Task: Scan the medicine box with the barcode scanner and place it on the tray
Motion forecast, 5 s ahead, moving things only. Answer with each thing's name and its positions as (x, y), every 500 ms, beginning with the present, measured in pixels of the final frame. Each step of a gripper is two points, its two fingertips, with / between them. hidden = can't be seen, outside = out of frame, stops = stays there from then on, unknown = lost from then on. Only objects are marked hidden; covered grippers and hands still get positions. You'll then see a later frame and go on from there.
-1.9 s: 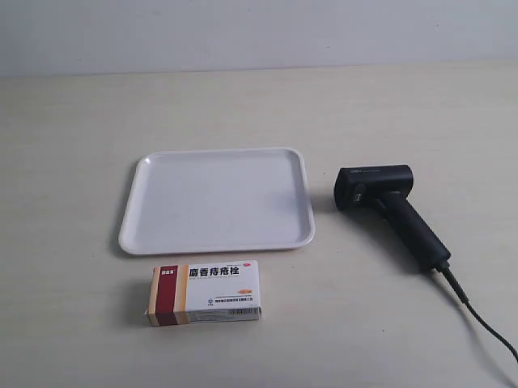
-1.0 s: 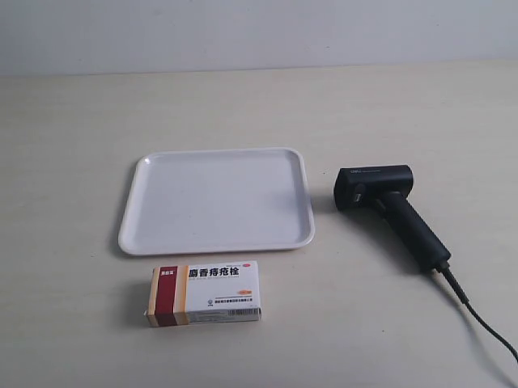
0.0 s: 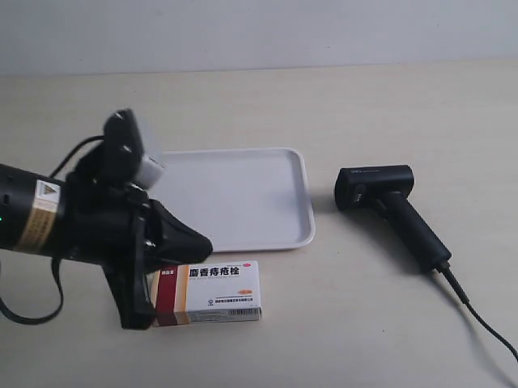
white and red medicine box: (204, 293) (205, 294) (209, 288) (198, 226) (193, 200) (192, 199) (192, 195) (196, 194) (195, 201) stops
black handheld barcode scanner: (393, 209) (393, 209) (393, 209) (393, 209) (395, 193) (399, 168) (400, 154) (391, 183) (389, 187) stops
robot's left gripper: (207, 249)/(207, 249) (214, 249)/(226, 338) (213, 276)/(217, 324) (189, 176)/(195, 218) (195, 177)/(200, 217) (194, 177)/(199, 216) (183, 176)/(195, 208) (188, 184)/(203, 210) (181, 177)/(207, 226) (164, 122)/(199, 172) (121, 90)/(122, 92)
robot's right gripper: outside outside outside (480, 166)/(501, 169) (358, 213)/(405, 197) (388, 160)/(426, 130) (368, 164)/(404, 139) (368, 189)/(404, 174) (365, 191)/(401, 177) (367, 126)/(428, 113) outside

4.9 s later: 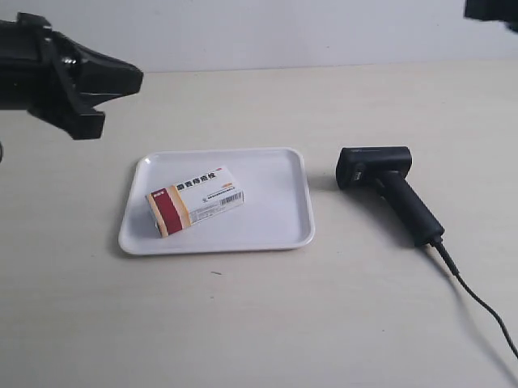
robot's left gripper: (136, 76)/(140, 79) (8, 170)/(9, 171) outside outside outside outside stops

